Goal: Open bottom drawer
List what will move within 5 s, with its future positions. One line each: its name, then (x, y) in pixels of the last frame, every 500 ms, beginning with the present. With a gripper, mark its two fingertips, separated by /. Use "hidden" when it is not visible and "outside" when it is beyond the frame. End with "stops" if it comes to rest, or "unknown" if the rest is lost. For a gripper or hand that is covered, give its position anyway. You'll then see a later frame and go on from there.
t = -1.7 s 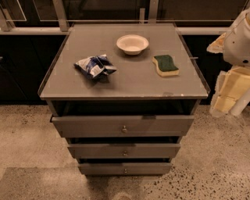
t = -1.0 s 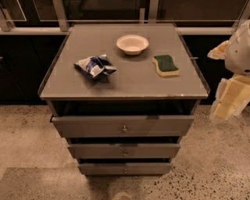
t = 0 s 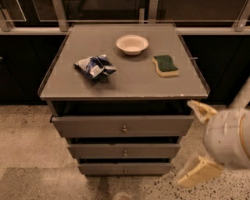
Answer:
robot gripper with yellow fingers: (188, 102)/(177, 184) (183, 129)/(168, 196) (181, 138)/(163, 195) (180, 138)/(160, 187) (179, 138)/(157, 179) (179, 142)/(156, 181) (178, 142)/(155, 180) (171, 142)/(149, 175) (166, 146)/(145, 177) (161, 152)/(141, 180) (158, 163)/(136, 188)

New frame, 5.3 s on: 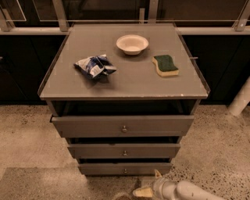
robot gripper with yellow fingers: (155, 170)/(133, 193) (151, 176)/(128, 198) (150, 174)/(127, 196) (150, 161)/(127, 183) (150, 159)/(127, 181) (150, 159)/(127, 181) (149, 158)/(128, 177) (150, 159)/(129, 179) (151, 159)/(131, 180) (151, 160)/(132, 183) (153, 163)/(134, 188)

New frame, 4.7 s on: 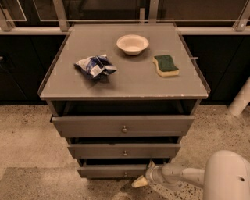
gray drawer with metal knob: (125, 169) (125, 171) (125, 173) (125, 175) (125, 175) (125, 175) (125, 175) (125, 175) (125, 175) (125, 176) (125, 178)
robot gripper with yellow fingers: (151, 161)/(132, 186) (154, 164)/(135, 189) (154, 170)/(137, 195) (153, 173)/(137, 198) (153, 168)/(137, 193) (153, 165)/(136, 190) (153, 166)/(136, 190) (150, 168)/(135, 189) (145, 173)/(137, 183) (141, 176)/(140, 180) (140, 179)/(136, 190)

